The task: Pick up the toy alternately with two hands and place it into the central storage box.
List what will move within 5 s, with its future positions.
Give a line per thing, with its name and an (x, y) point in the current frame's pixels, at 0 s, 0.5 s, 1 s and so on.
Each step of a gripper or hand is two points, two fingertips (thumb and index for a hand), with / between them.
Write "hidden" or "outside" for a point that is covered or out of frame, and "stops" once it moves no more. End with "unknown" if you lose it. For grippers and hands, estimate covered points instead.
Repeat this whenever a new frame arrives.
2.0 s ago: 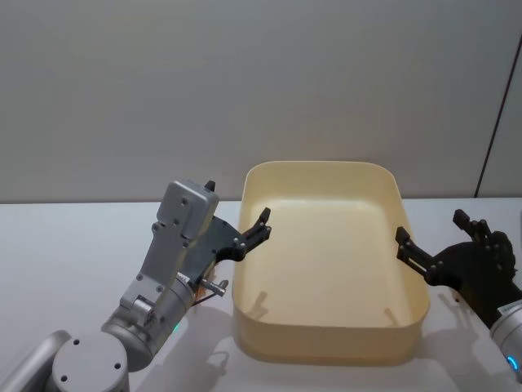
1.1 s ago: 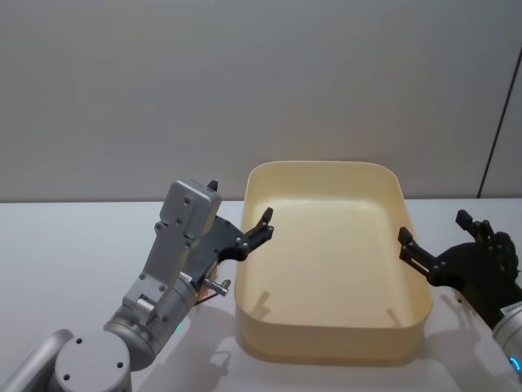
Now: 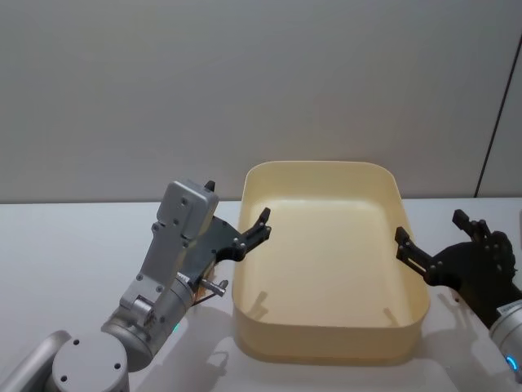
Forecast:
yellow toy animal: (465, 274) (465, 274) (465, 274) (465, 274) (465, 274) (465, 274) (463, 271) (459, 266) (457, 235) (450, 178) (374, 210)
right robot hand: (400, 230)/(458, 213) (421, 243)/(479, 227) (443, 255)/(500, 241) (465, 268)/(520, 256) (462, 274)/(518, 264) (444, 277)/(494, 265) (439, 276)/(483, 266) (443, 271)/(483, 268) (443, 241)/(471, 235) (436, 185)/(461, 176) (373, 167)/(400, 157)
robot's right gripper: (399, 232)/(453, 214) (404, 238)/(459, 220) (439, 252)/(495, 236) (462, 269)/(518, 256) (462, 276)/(515, 262) (439, 280)/(487, 265) (436, 279)/(468, 268) (442, 277)/(458, 271) (451, 247)/(468, 242) (436, 186)/(453, 181) (371, 168)/(393, 159)

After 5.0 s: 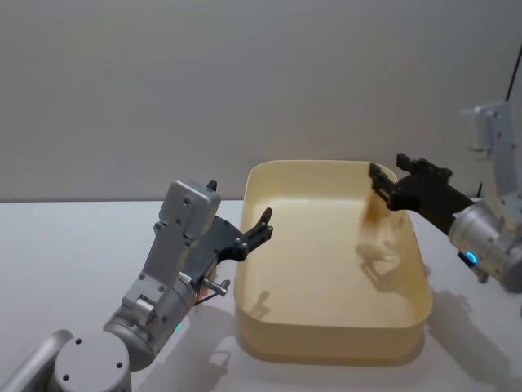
yellow toy animal: (374, 210) (338, 217) stops
black toy panther: (501, 255) hidden (501, 255) (501, 255) (501, 255) (501, 255) (501, 255) (501, 255) (493, 245) (473, 220) (453, 195)
right robot hand: (373, 167)/(400, 157) (347, 166)/(392, 149) (404, 161)/(457, 146) (461, 180)/(516, 169) (489, 214)/(520, 204) (485, 228)/(520, 219) (480, 239)/(520, 232) (476, 247)/(520, 241) (469, 240)/(508, 237) (453, 218)/(487, 214) (437, 196)/(466, 191)
robot's right gripper: (371, 168)/(393, 159) (344, 168)/(385, 151) (403, 163)/(452, 147) (458, 182)/(512, 169) (487, 216)/outside (489, 234)/outside (479, 241)/outside (470, 250)/(520, 245) (475, 251)/(505, 248) (479, 245)/(496, 244) (457, 204)/(474, 201)

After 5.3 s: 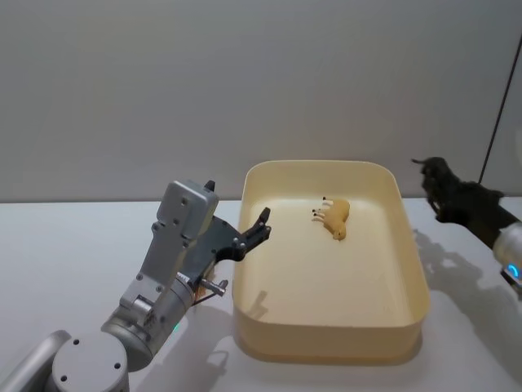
black toy panther: (440, 180) (386, 229) (339, 268) (323, 265) stops
orange toy tiger: (208, 261) (208, 261) (208, 261) (208, 261) (208, 261) (208, 261) (208, 261) (208, 261) (208, 261) (206, 254) (203, 241)
left robot hand: (268, 210)/(211, 183) (268, 210)/(211, 183) (268, 210)/(212, 183) (266, 213)/(210, 185) (252, 226)/(195, 202) (236, 240)/(182, 218) (218, 255)/(170, 233) (213, 261)/(169, 239) (217, 261)/(176, 239) (213, 258)/(186, 243) (207, 248)/(189, 235)
right robot hand: (427, 183)/(454, 177) (380, 181)/(411, 173) (348, 177)/(384, 167) (373, 170)/(419, 160) (396, 164)/(444, 156) (411, 161)/(461, 153) (413, 160)/(463, 152) stops
robot's left gripper: (210, 194)/(261, 219) (210, 194)/(261, 219) (210, 194)/(261, 219) (210, 194)/(261, 219) (201, 203)/(253, 228) (173, 234)/(223, 257) (162, 248)/(206, 270) (167, 249)/(208, 271) (175, 249)/(213, 270) (185, 253)/(209, 267) (189, 253)/(201, 259)
robot's right gripper: (430, 183)/(446, 180) (372, 178)/(387, 173) (341, 181)/(374, 170) (370, 172)/(414, 161) (401, 164)/(446, 155) (408, 163)/(455, 154) stops

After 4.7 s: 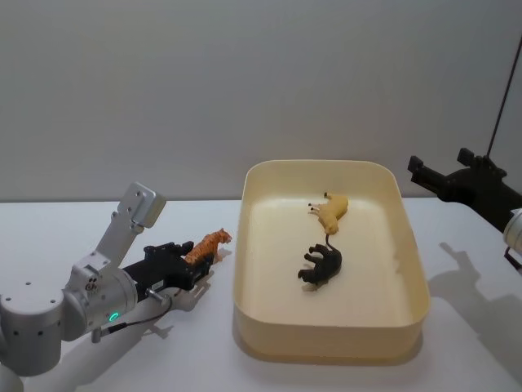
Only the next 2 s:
orange toy tiger: (205, 251) (201, 234) (207, 198) (249, 191) (291, 185)
left robot hand: (210, 256)/(191, 244) (204, 242)/(188, 229) (211, 204)/(194, 193) (251, 199)/(236, 185) (291, 194)/(278, 177)
robot's left gripper: (188, 255)/(207, 266) (184, 243)/(196, 249) (189, 206)/(202, 213) (230, 180)/(243, 188) (278, 185)/(289, 195)

